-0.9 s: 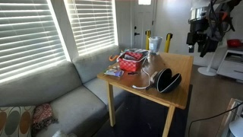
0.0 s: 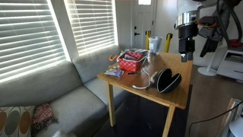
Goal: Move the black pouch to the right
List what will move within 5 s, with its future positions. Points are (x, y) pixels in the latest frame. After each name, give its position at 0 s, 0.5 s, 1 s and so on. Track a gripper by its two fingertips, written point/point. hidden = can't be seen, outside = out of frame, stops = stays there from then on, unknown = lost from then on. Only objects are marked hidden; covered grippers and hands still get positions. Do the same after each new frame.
black pouch: (167, 81) (167, 81) (167, 81) (167, 81) (166, 80) (165, 78) (165, 76) (176, 69) (179, 57) (184, 47) (185, 46)
gripper: (190, 60)/(185, 62) (188, 68)/(183, 72) (182, 71)/(183, 80) (181, 72)/(185, 81) (171, 72)/(178, 82) (166, 76)/(173, 85) (171, 80)/(173, 83) (178, 75)/(180, 76) (176, 62)/(177, 63) (179, 50)/(179, 50) (180, 47)/(180, 48)

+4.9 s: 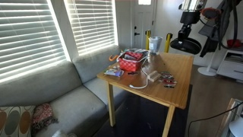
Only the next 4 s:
black pouch: (186, 46) (184, 46) (182, 47) (181, 49) (178, 51) (176, 53) stops
gripper: (180, 47)/(180, 48) (178, 47)/(177, 47) (176, 48)/(175, 48) (175, 50)/(174, 50) (172, 52)/(171, 52) (170, 54)/(169, 54) (173, 51)/(167, 53) (182, 43)/(173, 46) (187, 41)/(180, 46)

